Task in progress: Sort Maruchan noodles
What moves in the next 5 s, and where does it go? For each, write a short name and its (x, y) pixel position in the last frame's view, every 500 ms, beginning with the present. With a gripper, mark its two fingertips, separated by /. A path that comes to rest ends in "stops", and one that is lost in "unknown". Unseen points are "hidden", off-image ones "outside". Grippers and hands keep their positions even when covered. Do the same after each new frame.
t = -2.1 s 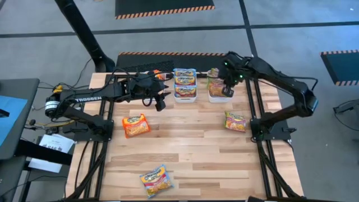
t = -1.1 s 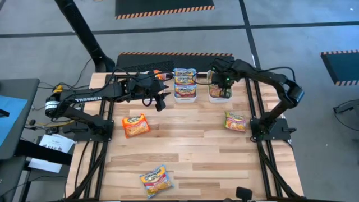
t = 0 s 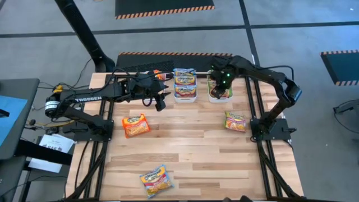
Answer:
robot's left gripper: (169, 87)/(171, 92) (169, 87)/(171, 92) (168, 86)/(170, 91) (167, 86)/(169, 91) (159, 93)/(161, 98) (150, 110)/(152, 114) (151, 124)/(152, 127) (152, 137)/(153, 141) (155, 161)/(156, 166) (157, 177)/(158, 183) (158, 175)/(161, 181)
robot's right gripper: (218, 94)/(221, 90) (218, 96)/(221, 93) (216, 95)/(219, 92) (218, 91)/(221, 88) (213, 90)/(216, 87) (211, 95)/(213, 92) (209, 99)/(213, 95) (207, 109)/(210, 105) (206, 124)/(210, 120) (204, 130)/(208, 125) (204, 130)/(208, 125)

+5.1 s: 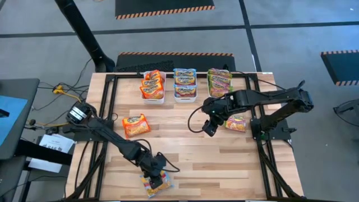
blue Maruchan noodle packet: (156, 181) (160, 178) (163, 176) (167, 171) (171, 163) (171, 161) stops
robot's left gripper: (158, 176)/(160, 182) (155, 176)/(158, 181) (159, 171)/(160, 173) (165, 160)/(165, 160) (167, 157)/(167, 157) (169, 159)/(169, 159) (170, 151)/(170, 151) (173, 154)/(173, 156) (174, 150)/(175, 154) (172, 161)/(174, 165) (169, 148)/(170, 153)

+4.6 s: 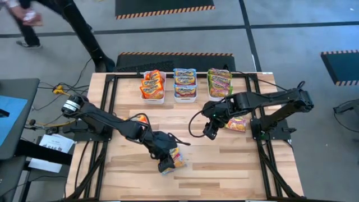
blue Maruchan noodle packet: (171, 160) (171, 160) (171, 160) (173, 161) (176, 162) (176, 159) (176, 152) (176, 143) (178, 134) (181, 127) (182, 124)
robot's left gripper: (175, 163)/(175, 167) (168, 149)/(169, 155) (168, 149)/(170, 154) (171, 155)/(173, 160) (171, 157)/(173, 162) (172, 154)/(172, 154) (174, 148)/(174, 148) (176, 140)/(176, 140) (178, 131)/(178, 131) (180, 125)/(180, 125) (185, 114)/(185, 114)
robot's right gripper: (204, 132)/(207, 128) (205, 134)/(207, 129) (205, 134)/(207, 129) (204, 134)/(206, 130) (204, 135)/(207, 130) (204, 135)/(207, 130) (203, 132)/(207, 128) (202, 125)/(206, 121) (202, 113)/(206, 109) (203, 104)/(206, 101) (205, 96)/(208, 94)

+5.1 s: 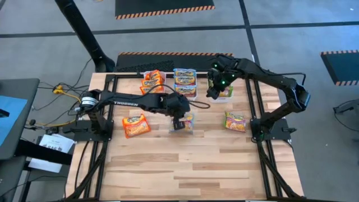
blue Maruchan noodle packet: (182, 123) (182, 123) (182, 123) (182, 123) (181, 123) (180, 122) (178, 122) (181, 114) (182, 99) (183, 90) (185, 89)
robot's left gripper: (185, 112)/(185, 112) (185, 110)/(185, 111) (178, 99)/(178, 100) (159, 94)/(159, 95) (153, 98)/(154, 99) (153, 98)/(154, 99) (153, 98)/(154, 99) (153, 98)/(154, 99) (153, 97)/(154, 98) stops
robot's right gripper: (206, 96)/(208, 94) (205, 100)/(207, 95) (196, 109)/(198, 104) (181, 118)/(182, 111) (179, 125)/(180, 118) (182, 127)/(183, 120) (182, 124)/(182, 123) (182, 117)/(182, 117) (182, 96)/(182, 95) (186, 89)/(186, 89) (188, 88)/(188, 87)

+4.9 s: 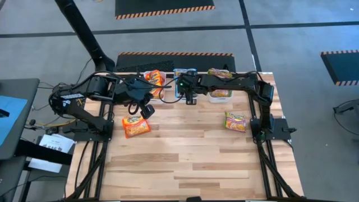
robot's right gripper: (187, 87)/(187, 87) (188, 92)/(188, 88) (191, 93)/(192, 88) (190, 94)/(192, 91) (189, 96)/(191, 93) (188, 95)/(190, 93) (189, 98)/(191, 95) (184, 86)/(186, 83) (190, 86)/(193, 84) (190, 92)/(192, 89) (189, 88)/(192, 86)

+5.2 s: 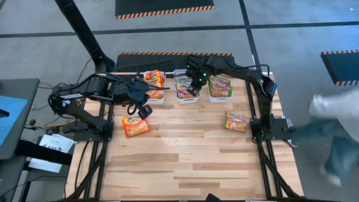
green Maruchan noodle packet: (236, 122) (236, 122) (236, 122) (236, 122) (236, 122) (236, 121) (235, 121) (235, 121) (230, 117) (224, 101) (219, 90)
robot's left gripper: (149, 96)/(150, 97) (138, 93)/(139, 94) (128, 94)/(129, 95) (127, 102)/(127, 103) (128, 103)/(128, 104) stops
robot's right gripper: (193, 89)/(195, 86) (202, 101)/(204, 98) (214, 111)/(217, 108) (232, 123)/(236, 121) (237, 128)/(246, 128) (233, 125)/(242, 126) (233, 122)/(240, 124) (235, 123)/(237, 123) (233, 120)/(233, 120) (225, 104)/(225, 104) (222, 83)/(222, 83)

